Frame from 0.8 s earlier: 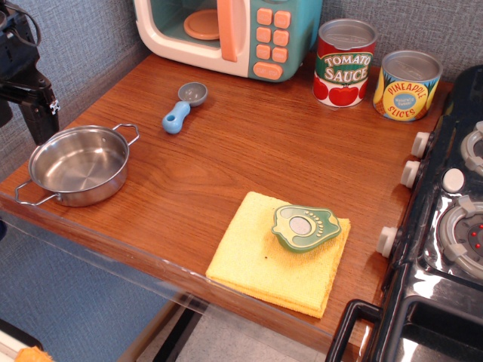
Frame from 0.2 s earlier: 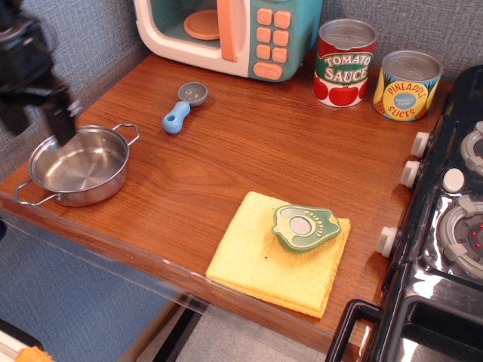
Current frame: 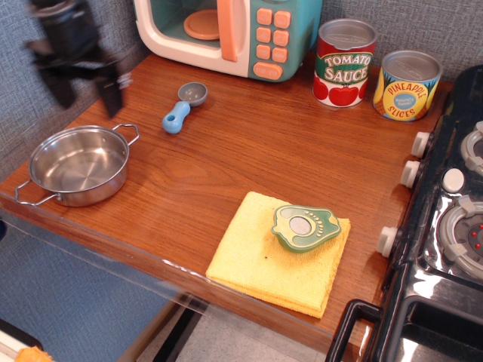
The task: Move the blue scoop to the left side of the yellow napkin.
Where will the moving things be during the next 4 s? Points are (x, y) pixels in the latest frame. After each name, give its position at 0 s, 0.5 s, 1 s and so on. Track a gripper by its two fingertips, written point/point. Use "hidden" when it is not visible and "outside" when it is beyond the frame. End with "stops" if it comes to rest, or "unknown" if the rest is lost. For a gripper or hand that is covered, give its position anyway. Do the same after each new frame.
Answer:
blue scoop with gray bowl: (185, 107) (185, 107) (185, 107) (185, 104) (187, 88) (175, 114) (167, 166) (173, 200) (175, 213)
black robot gripper: (66, 107)/(113, 116) (122, 95)/(169, 102) (138, 117)/(183, 124) (148, 129)/(190, 133) (159, 114)/(188, 117) (143, 141)/(168, 147) (125, 194)/(151, 204) (123, 222)/(158, 241) (109, 204)/(152, 229)

